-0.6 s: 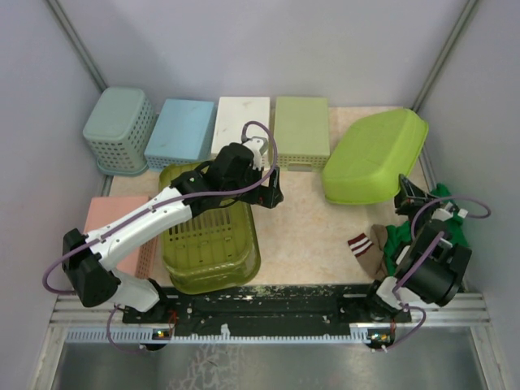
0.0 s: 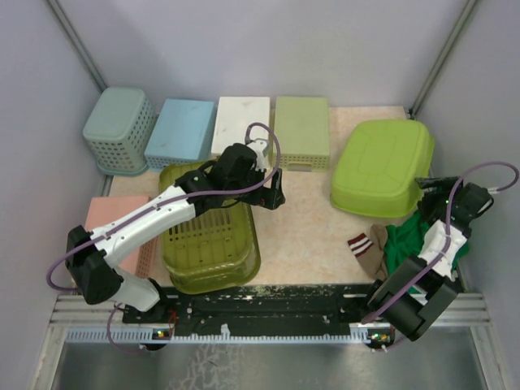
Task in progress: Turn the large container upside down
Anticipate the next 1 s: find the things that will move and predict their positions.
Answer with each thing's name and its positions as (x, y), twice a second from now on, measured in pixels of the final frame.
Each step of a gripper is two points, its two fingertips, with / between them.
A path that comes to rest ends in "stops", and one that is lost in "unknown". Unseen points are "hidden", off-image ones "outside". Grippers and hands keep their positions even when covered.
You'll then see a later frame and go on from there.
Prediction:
large lime green tub: (383, 167) (368, 180) (368, 180)
robot's left gripper: (258, 192)/(284, 200) (260, 187)/(286, 195) (249, 169)/(277, 176)
robot's right gripper: (419, 180)/(419, 201) (417, 183)/(427, 209) (364, 144)/(393, 155)

